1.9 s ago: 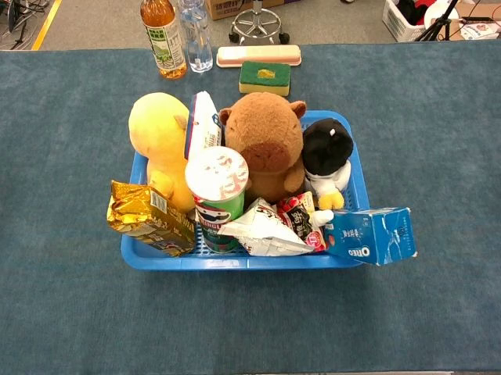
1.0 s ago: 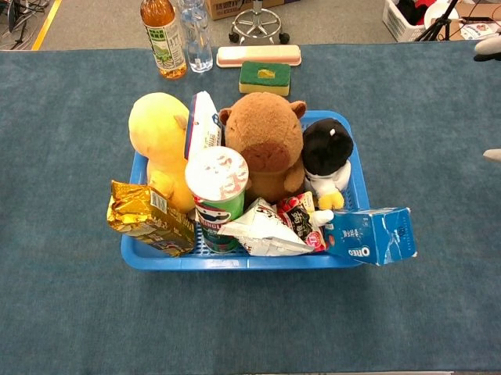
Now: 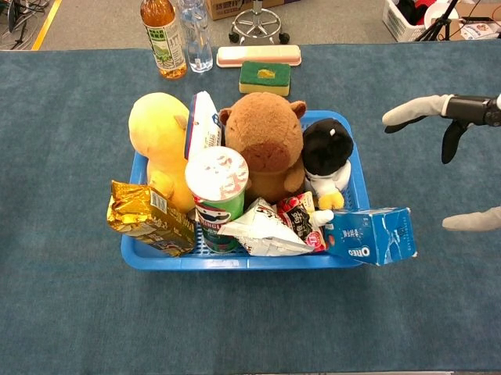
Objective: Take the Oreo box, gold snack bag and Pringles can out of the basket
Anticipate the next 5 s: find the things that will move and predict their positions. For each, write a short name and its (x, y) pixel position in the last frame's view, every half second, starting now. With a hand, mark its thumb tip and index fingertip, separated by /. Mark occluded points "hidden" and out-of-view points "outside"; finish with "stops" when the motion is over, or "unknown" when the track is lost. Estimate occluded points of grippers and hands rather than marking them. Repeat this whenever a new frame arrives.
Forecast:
blue Oreo box: (369, 236) (369, 236) (369, 236) (369, 236) (365, 241) (365, 241) (364, 241) (351, 216) (350, 203) (352, 188) (372, 156)
green Pringles can: (218, 198) (218, 198) (218, 198) (218, 198) (218, 198) (218, 198) (218, 198) (208, 202) stops
right robot hand: (445, 223)/(384, 120) (440, 244)/(364, 145) (429, 257)/(348, 167) (416, 261)/(333, 178) (400, 270)/(316, 191) (402, 277)/(315, 198) (395, 276)/(311, 202) (378, 243)/(312, 176) (374, 224)/(337, 176) (375, 199)/(346, 151) (393, 159)/(363, 107)

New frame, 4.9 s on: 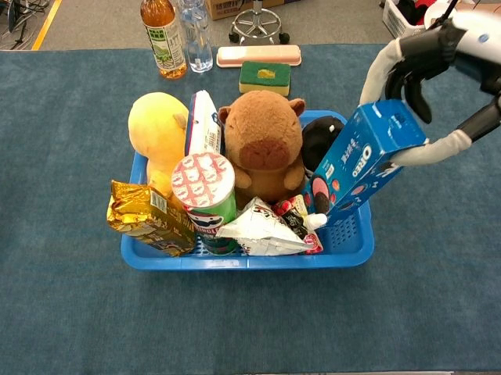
blue Oreo box: (360, 160) (420, 139) (469, 165) (483, 232) (474, 245) stops
red jelly pouch: (298, 225) (311, 225) (319, 226) stops
left robot hand: outside outside outside outside outside (16, 130)/(27, 69) (56, 155)/(80, 90) (93, 177)/(129, 107) (110, 185)/(155, 110) (91, 204)/(132, 121) (108, 225)/(148, 130)

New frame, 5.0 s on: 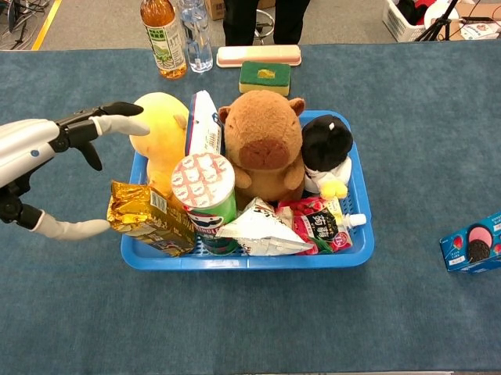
gold snack bag: (150, 218) (150, 218) (150, 218) (150, 218) (150, 218) (150, 218) (150, 215) (148, 211) (133, 193) (91, 155) (47, 147)
left robot hand: (108, 225)/(148, 130) (125, 232)/(164, 137) (140, 236)/(178, 142) (141, 232)/(176, 143) (137, 231)/(171, 149) (138, 229)/(168, 163) (137, 221)/(162, 172) (135, 208)/(155, 174) (117, 180)/(132, 152) (68, 132)/(79, 103) (21, 127)/(33, 88)

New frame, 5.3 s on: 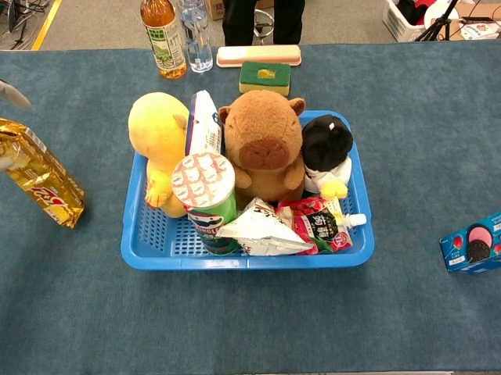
gold snack bag: (38, 172) (60, 155) stops
left robot hand: (11, 162)/(28, 105) (25, 147)/(25, 34) (55, 148)/(66, 29) (92, 190)/(131, 80) (128, 202)/(182, 104) (149, 215)/(214, 128) (167, 224)/(237, 150) (179, 224)/(249, 159) (184, 224)/(250, 165) (187, 218)/(246, 167) (187, 210)/(240, 166)

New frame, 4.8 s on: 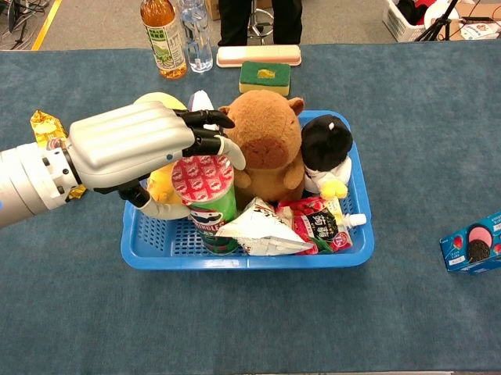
gold snack bag: (60, 155) (60, 155) (60, 155) (60, 155) (60, 155) (60, 155) (60, 155) (58, 153) (48, 146) stops
green Pringles can: (208, 199) (204, 196) (187, 185) (139, 162) (94, 149) (74, 144) (67, 149) (45, 170) (41, 189) (43, 182) (41, 184)
left robot hand: (189, 211)/(242, 167) (185, 209)/(236, 164) (160, 192)/(210, 148) (92, 163)/(133, 116) (38, 151)/(71, 99) (8, 146)/(39, 93) (1, 153)/(19, 100) (0, 175)/(2, 123) (0, 194)/(14, 137) (0, 184)/(35, 111) (0, 164)/(24, 78)

